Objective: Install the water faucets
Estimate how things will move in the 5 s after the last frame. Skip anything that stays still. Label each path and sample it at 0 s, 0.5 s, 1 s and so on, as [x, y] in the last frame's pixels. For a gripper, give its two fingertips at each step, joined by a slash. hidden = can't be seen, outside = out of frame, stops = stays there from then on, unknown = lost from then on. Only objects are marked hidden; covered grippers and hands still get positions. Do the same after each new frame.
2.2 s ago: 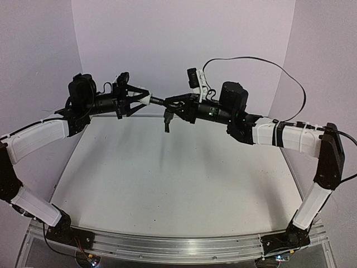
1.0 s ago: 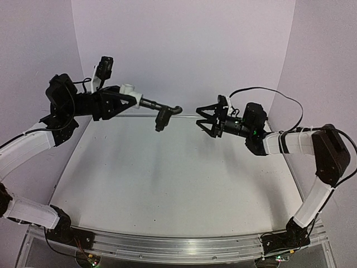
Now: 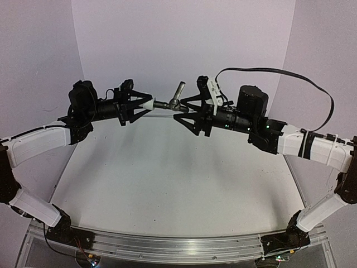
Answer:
white pipe elbow fitting: [145, 103] [144, 103] [143, 110] [143, 109] [139, 100] [141, 103] [142, 106] [143, 110] [143, 109] [140, 104] [141, 105]
dark metal faucet: [173, 102] [173, 104] [171, 113] [168, 123] [165, 114] [165, 119] [166, 123] [167, 130] [167, 125] [166, 110] [168, 108]
left gripper: [152, 97]/[152, 109] [152, 98]/[150, 110] [152, 113]/[141, 105] [150, 113]/[143, 110] [146, 99]/[142, 107] [148, 102]/[143, 110] [150, 106]/[144, 112] [150, 113]/[142, 108] [149, 111]/[142, 108] [147, 100]/[145, 113] [148, 100]/[146, 113]
right gripper: [173, 116]/[180, 101] [168, 101]/[173, 93] [171, 101]/[173, 102] [177, 129]/[175, 117] [185, 133]/[182, 128] [173, 126]/[173, 122] [162, 119]/[165, 116] [175, 128]/[178, 118] [182, 128]/[186, 117] [180, 121]/[188, 111] [164, 122]/[172, 106]

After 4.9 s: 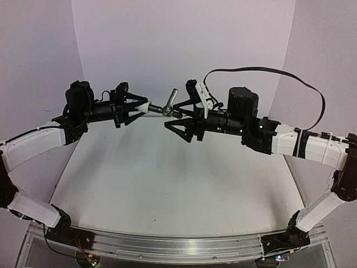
white pipe elbow fitting: [141, 105] [142, 107] [138, 107] [132, 101] [132, 99] [138, 105] [143, 110] [139, 112] [136, 113] [139, 108] [141, 108]
dark metal faucet: [167, 108] [168, 110] [163, 116] [158, 113] [156, 113] [160, 121] [163, 129] [160, 134] [158, 135] [158, 126] [159, 122]
left gripper: [148, 99]/[146, 112] [149, 102]/[145, 114] [145, 112]/[137, 104] [140, 103]/[134, 104] [140, 97]/[135, 107] [146, 102]/[141, 112] [150, 108]/[145, 116] [145, 115]/[137, 111] [142, 117]/[134, 109] [145, 106]/[141, 116] [147, 104]/[142, 116]
right gripper: [165, 124]/[173, 107] [163, 111]/[168, 103] [164, 115]/[164, 107] [171, 130]/[171, 121] [174, 138]/[175, 129] [165, 131]/[169, 125] [160, 125]/[165, 120] [169, 125]/[172, 118] [173, 126]/[177, 117] [165, 131]/[177, 121] [164, 140]/[178, 123]

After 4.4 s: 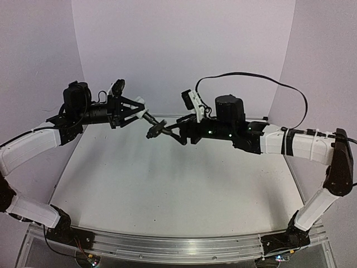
white pipe elbow fitting: [139, 108] [141, 108] [142, 108] [142, 108] [138, 110] [132, 111] [121, 95] [133, 102] [140, 105] [138, 104] [137, 104]
dark metal faucet: [157, 127] [158, 123] [160, 119] [159, 119] [159, 120] [157, 121] [144, 105] [155, 115] [160, 119] [159, 120] [157, 120]
left gripper: [144, 106]/[140, 117] [146, 104]/[142, 116] [148, 103]/[144, 115] [148, 103]/[144, 115] [145, 108]/[139, 113] [140, 114]/[131, 110] [128, 92]/[124, 102] [140, 98]/[136, 110] [147, 101]/[142, 113] [146, 103]/[138, 106] [144, 106]/[135, 104]
right gripper: [166, 128]/[176, 121] [165, 138]/[178, 123] [163, 147]/[180, 125] [155, 132]/[166, 118] [155, 123]/[161, 114] [160, 118]/[161, 113] [181, 133]/[178, 127] [162, 121]/[169, 114] [157, 119]/[163, 112] [153, 119]/[157, 114] [152, 122]/[156, 115]

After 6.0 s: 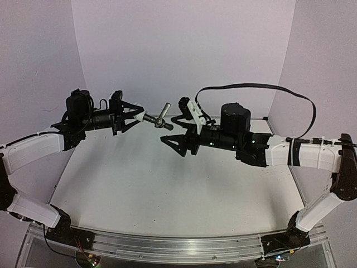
white pipe elbow fitting: [138, 113] [137, 110] [135, 107] [135, 106] [132, 105] [132, 108] [138, 115] [166, 127] [216, 139] [231, 144] [229, 148]
dark metal faucet: [159, 120] [159, 118] [160, 115] [160, 116] [158, 116] [157, 118] [162, 127] [185, 138] [226, 149] [239, 152] [242, 156]
left gripper: [144, 109]/[140, 121] [143, 108]/[138, 116] [142, 107]/[135, 111] [142, 107]/[134, 108] [139, 107]/[132, 107] [139, 109]/[131, 109] [144, 116]/[137, 117] [138, 113]/[130, 122] [135, 119]/[126, 131] stops
right gripper: [161, 138]/[171, 119] [160, 127]/[168, 114] [160, 116]/[165, 108] [160, 113]/[162, 108] [164, 124]/[165, 122] [165, 123]/[168, 124] [161, 120]/[165, 117] [184, 133]/[184, 130] [221, 148]/[224, 143] [233, 150]/[238, 145] [235, 151]/[242, 142]

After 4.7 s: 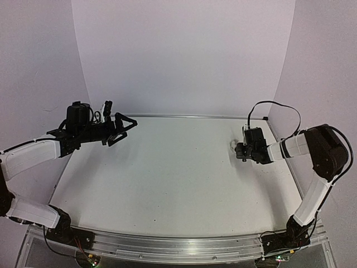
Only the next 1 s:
white pipe elbow fitting: [234, 145] [226, 150] [226, 150]
left gripper: [137, 123]/[127, 135] [136, 121]/[127, 133] [121, 94]/[114, 104]
right gripper: [236, 151]/[240, 146] [235, 151]/[242, 140] [267, 104]/[277, 105]

